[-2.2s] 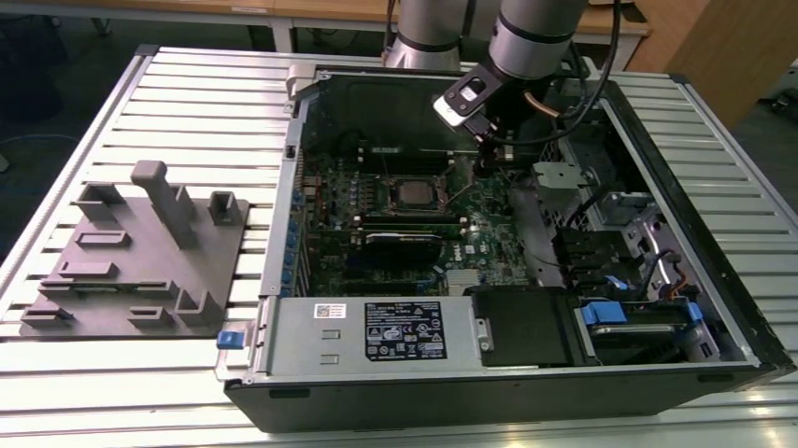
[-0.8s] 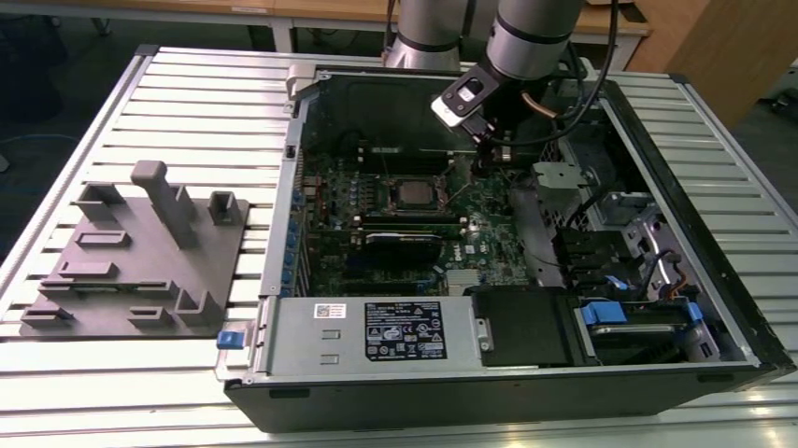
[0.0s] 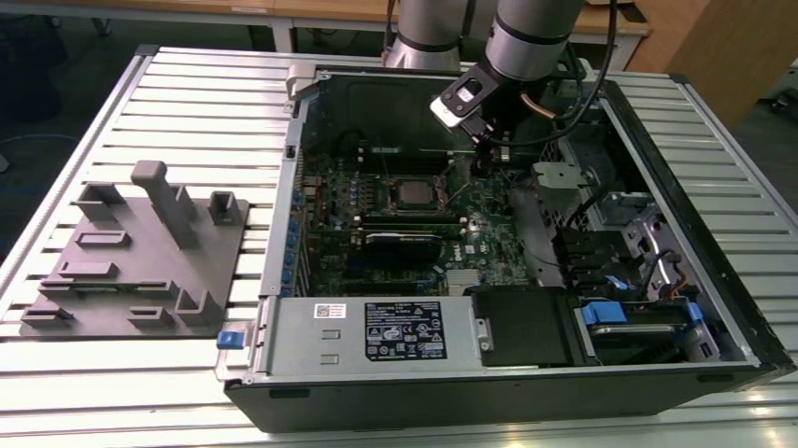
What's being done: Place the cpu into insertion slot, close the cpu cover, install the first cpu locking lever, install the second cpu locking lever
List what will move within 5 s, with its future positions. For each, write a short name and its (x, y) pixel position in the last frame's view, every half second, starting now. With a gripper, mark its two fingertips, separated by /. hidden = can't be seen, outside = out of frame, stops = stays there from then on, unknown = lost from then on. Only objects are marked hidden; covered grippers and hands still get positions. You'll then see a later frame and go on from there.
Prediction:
gripper: (475, 182)/(475, 182) (475, 182)/(475, 182) (470, 182)/(470, 182) (467, 182)/(467, 182) (463, 184)/(463, 184) (463, 184)/(463, 183) (464, 183)/(464, 183) (463, 183)/(463, 183) (459, 185)/(459, 185) stops

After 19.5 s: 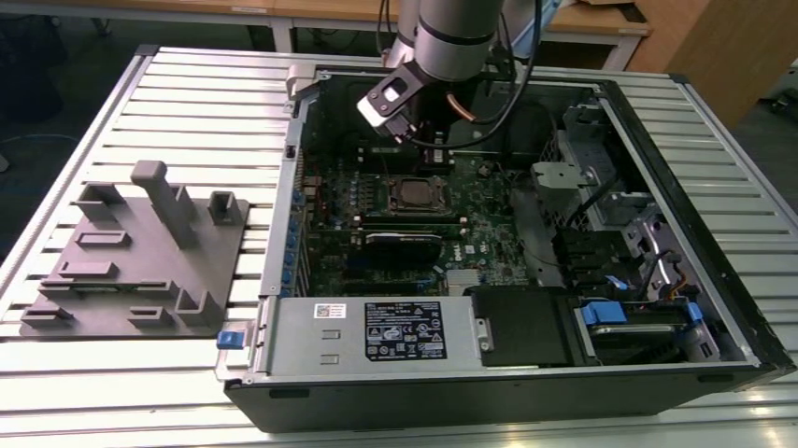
metal cpu locking lever: (428, 188) (427, 188) (426, 188) (426, 189) (425, 190) (423, 191) (421, 194) (420, 197) stops
gripper: (420, 184)/(420, 184) (420, 184)/(419, 184) (418, 184)/(418, 184) (417, 184)/(417, 184) (416, 185)/(416, 184) (413, 187)/(413, 186) (408, 190)/(408, 190) (404, 194)/(404, 194) (402, 198)/(402, 198) stops

